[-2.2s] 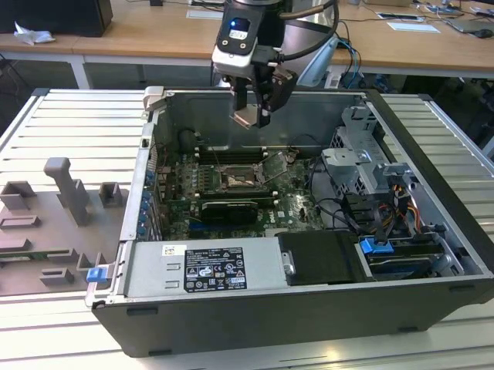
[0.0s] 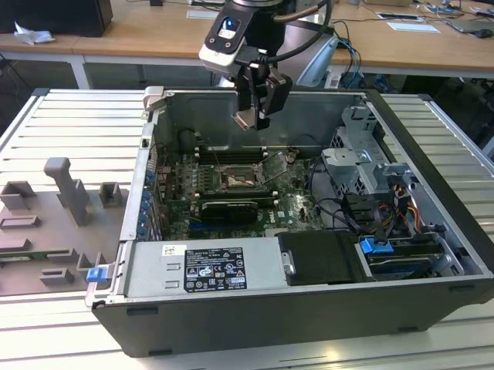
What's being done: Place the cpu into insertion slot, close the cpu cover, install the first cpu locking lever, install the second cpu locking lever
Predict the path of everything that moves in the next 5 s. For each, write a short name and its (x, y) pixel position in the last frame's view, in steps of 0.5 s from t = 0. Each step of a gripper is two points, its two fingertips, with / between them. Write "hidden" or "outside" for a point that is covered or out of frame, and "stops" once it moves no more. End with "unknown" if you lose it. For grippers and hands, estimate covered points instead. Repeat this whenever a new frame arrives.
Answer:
silver CPU chip: (249, 119) (249, 120) (249, 121) (249, 123) (249, 125) (249, 130) (249, 136) (249, 142) (249, 146) stops
gripper: (260, 132)/(245, 116) (260, 132)/(246, 117) (259, 133)/(246, 118) (259, 134)/(247, 118) (258, 139)/(247, 122) (257, 143)/(247, 127) (255, 151)/(249, 134) (254, 156)/(249, 139) (253, 160)/(248, 143) stops

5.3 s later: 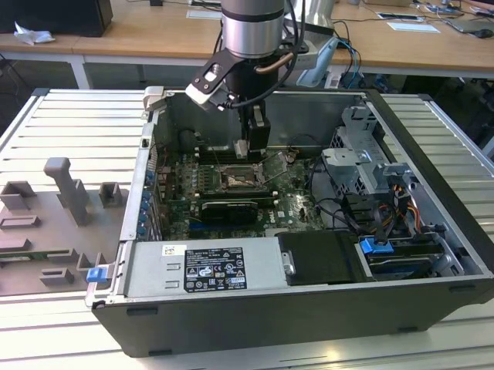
silver CPU chip: (249, 149) (248, 151) (248, 152) (248, 154) (247, 156) (247, 158) (246, 159) (243, 161) (241, 163) (240, 165) (240, 168)
gripper: (253, 162)/(248, 145) (253, 163)/(248, 146) (253, 164)/(248, 147) (252, 167)/(247, 150) (251, 170)/(247, 153) (251, 172)/(246, 155) (249, 172)/(245, 155) (248, 174)/(245, 158) (243, 176)/(240, 160) (242, 177)/(239, 161) (241, 180)/(239, 164)

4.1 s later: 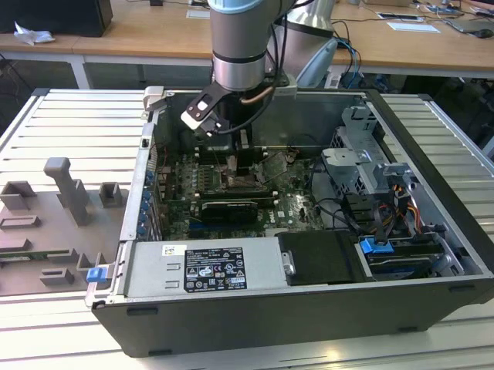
silver CPU chip: (240, 163) (240, 166) (240, 168) (239, 170) (239, 173) stops
metal CPU socket cover: (273, 167) (273, 167) (273, 167) (273, 167) (273, 167) (273, 167) (272, 166) (272, 166) (257, 170) (243, 175) (242, 176)
gripper: (242, 176)/(240, 160) (241, 177)/(239, 162) (241, 181)/(239, 165) (241, 183)/(238, 168) stops

